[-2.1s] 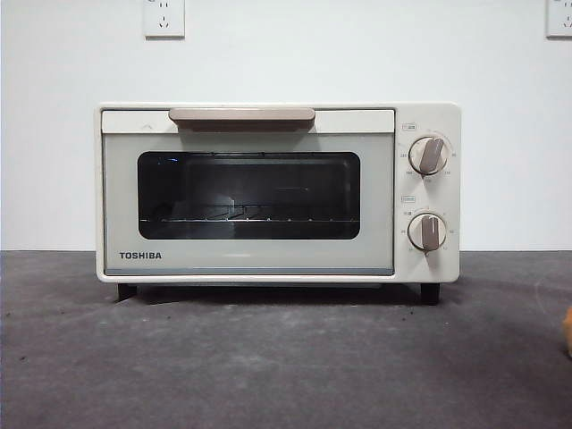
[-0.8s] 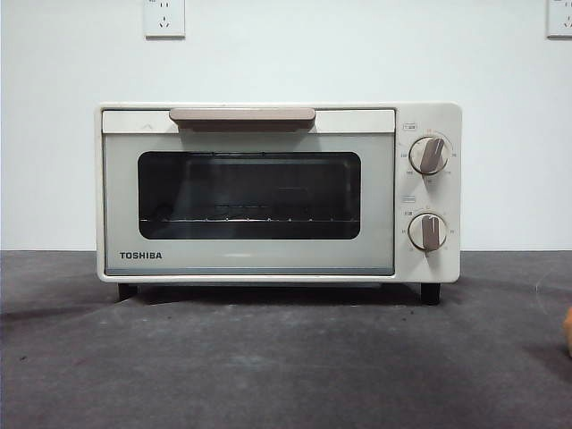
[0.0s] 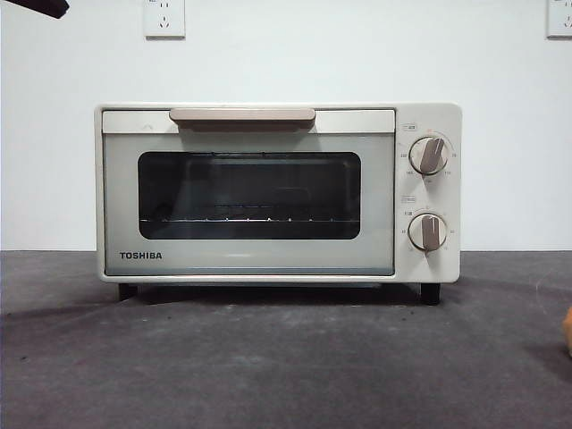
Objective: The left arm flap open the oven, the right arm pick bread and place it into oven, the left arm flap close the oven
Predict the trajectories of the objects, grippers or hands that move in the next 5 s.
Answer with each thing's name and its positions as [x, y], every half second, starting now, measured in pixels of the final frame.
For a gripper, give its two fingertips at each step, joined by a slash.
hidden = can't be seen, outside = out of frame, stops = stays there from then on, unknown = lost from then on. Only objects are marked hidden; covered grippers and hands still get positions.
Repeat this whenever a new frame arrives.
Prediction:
golden bread: [568, 331] [568, 331] [568, 331] [568, 331] [569, 331] [569, 325] [563, 251] [558, 63] hidden hidden hidden
left gripper: [60, 16]/[67, 8] [47, 32]/[52, 26] [33, 50]/[38, 45] [34, 50]/[40, 44] [38, 48]/[44, 42] [38, 49]/[44, 42] [48, 51]/[54, 45] [121, 63]/[130, 56] [208, 91]/[215, 86] [219, 107]/[227, 104] [218, 116]/[226, 112]
right gripper: outside outside outside outside [570, 271]/[570, 271] [570, 324]/[570, 324] [570, 299]/[570, 299] outside outside outside outside

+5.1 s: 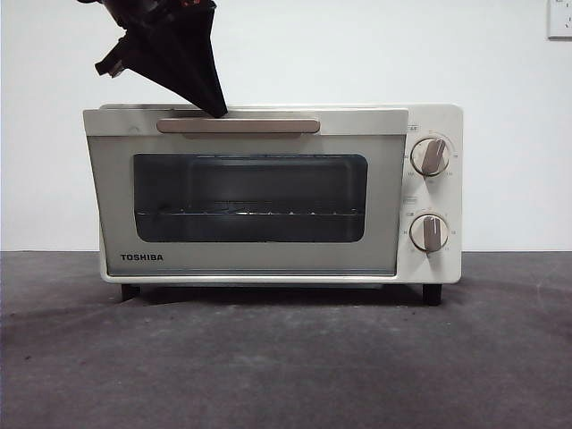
oven door with glass window: [248, 190] [245, 194] [235, 236] [232, 297] [231, 307] stops
golden bread: hidden hidden hidden hidden hidden [518, 7] [423, 45] [319, 118] [306, 177] [309, 183] [315, 181]
left gripper: [218, 117]/[225, 113] [222, 138]/[231, 132] [180, 244]/[189, 234] [174, 274]/[183, 264] [159, 267]/[169, 257] [109, 166]/[120, 156] outside outside outside outside outside
right gripper: outside outside outside outside outside outside outside [297, 99]/[342, 124] [291, 157]/[328, 181] [297, 164]/[329, 187] [299, 163]/[336, 189]

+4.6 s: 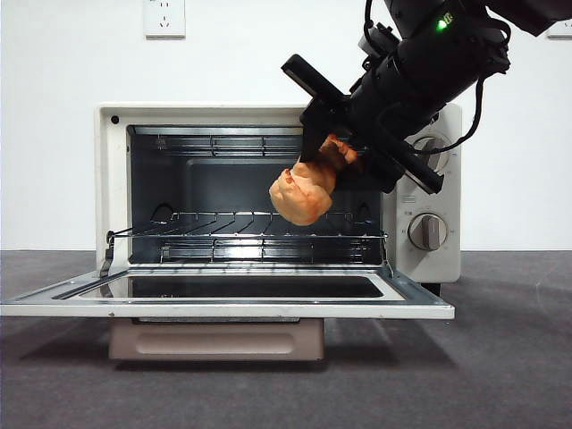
oven door with glass window: [231, 306] [231, 306] [231, 306] [231, 306] [231, 306] [231, 306] [231, 306] [231, 306] [231, 301] [239, 228] [246, 192]
golden bread: [311, 181] [316, 181] [318, 194] [319, 205] [319, 205] [319, 205] [319, 205] [319, 205] [320, 204] [319, 193] [317, 194]
left gripper: outside outside outside outside outside [33, 195]/[44, 185] outside [1, 344]/[4, 339] [11, 342]/[18, 334] [74, 246]/[78, 241] [110, 153]/[112, 150]
right gripper: [299, 164]/[331, 185] [298, 162]/[338, 190] [289, 147]/[341, 188] [289, 110]/[355, 165] [314, 25]/[390, 93] outside outside outside outside outside outside

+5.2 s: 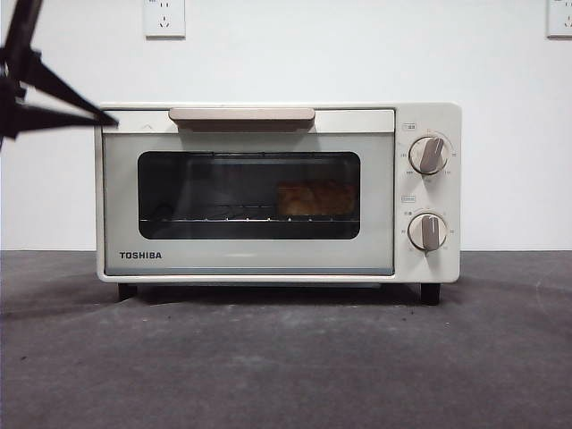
left gripper: [115, 124]/[117, 122] [88, 13]/[90, 8] outside outside outside outside outside outside outside outside outside

